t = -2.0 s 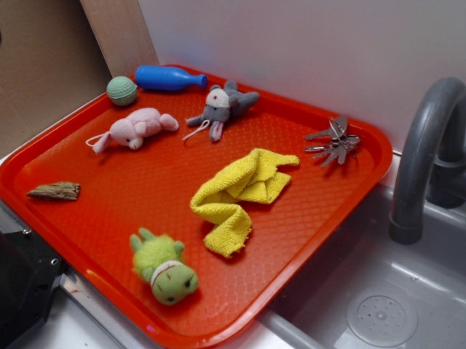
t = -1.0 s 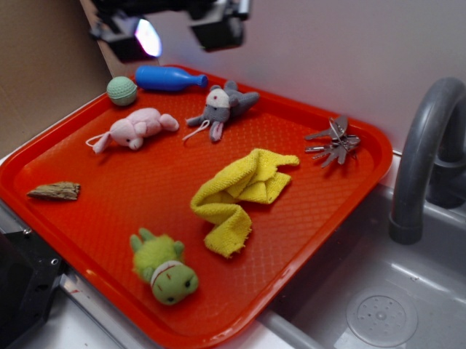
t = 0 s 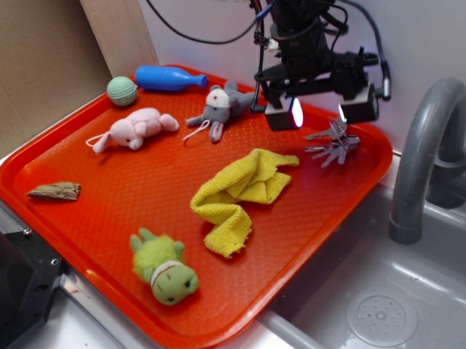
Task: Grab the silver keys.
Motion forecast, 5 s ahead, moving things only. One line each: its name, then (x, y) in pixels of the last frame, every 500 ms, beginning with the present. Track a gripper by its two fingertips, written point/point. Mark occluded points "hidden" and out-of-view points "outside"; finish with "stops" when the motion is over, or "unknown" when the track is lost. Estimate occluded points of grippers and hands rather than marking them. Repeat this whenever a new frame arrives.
silver keys: (333, 142) (333, 142) (333, 142) (335, 144) (336, 147) (320, 141) (226, 122) (179, 154) (133, 185) stops
yellow cloth: (239, 197) (239, 197) (239, 197) (239, 197) (239, 197) (239, 197) (224, 198) (220, 201) (217, 204) stops
robot's right gripper: (304, 121)/(364, 113) (287, 140)/(347, 133) (307, 142)/(366, 137) (317, 151)/(361, 147) (322, 163)/(340, 163) (310, 139)/(324, 141) (224, 75)/(235, 79) (133, 37)/(142, 41) (75, 21)/(83, 25) (79, 42)/(92, 48) (142, 72)/(145, 98)

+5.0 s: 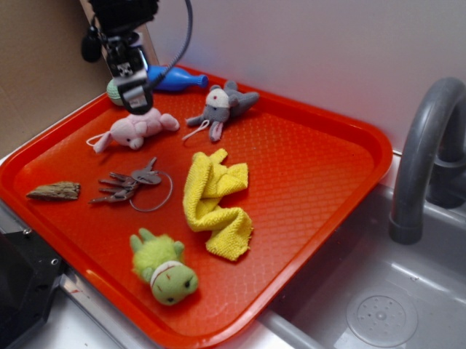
silver keys: (133, 185) (133, 185) (133, 185) (130, 187) (125, 189) (125, 189) (126, 189) (112, 195) (111, 195) (110, 196) (104, 197)
robot's right gripper: (142, 72)/(145, 98) (162, 124)/(133, 159) (182, 163)/(137, 191) (178, 175)/(131, 202) (169, 180)/(121, 206) (182, 173)/(140, 200) (167, 179)/(123, 206) (143, 193)/(97, 219) (138, 197)/(109, 214) (137, 202)/(122, 210) (133, 190)/(121, 198)

